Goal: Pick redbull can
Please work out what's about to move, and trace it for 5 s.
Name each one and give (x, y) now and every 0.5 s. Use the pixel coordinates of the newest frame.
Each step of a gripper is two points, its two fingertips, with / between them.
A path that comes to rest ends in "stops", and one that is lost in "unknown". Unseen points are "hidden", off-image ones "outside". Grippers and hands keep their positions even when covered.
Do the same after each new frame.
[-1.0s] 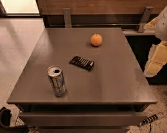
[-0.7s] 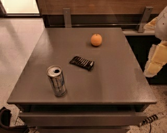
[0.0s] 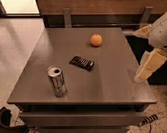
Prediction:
robot gripper: (134, 34)/(137, 80) (119, 42)/(120, 85) (106, 49)/(106, 89) (99, 52)/(97, 90) (96, 52)/(94, 92) (93, 52)/(90, 94) (84, 54)/(80, 96) (73, 57)/(68, 98) (64, 59)/(59, 101) (58, 65)/(53, 97) (55, 72)/(50, 87)

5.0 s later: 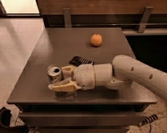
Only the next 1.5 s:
silver and blue Red Bull can: (57, 80) (56, 81) (56, 81) (55, 75)
robot gripper: (55, 72)/(50, 87) (54, 72)/(49, 87) (53, 73)/(49, 87) (53, 67)/(49, 82)

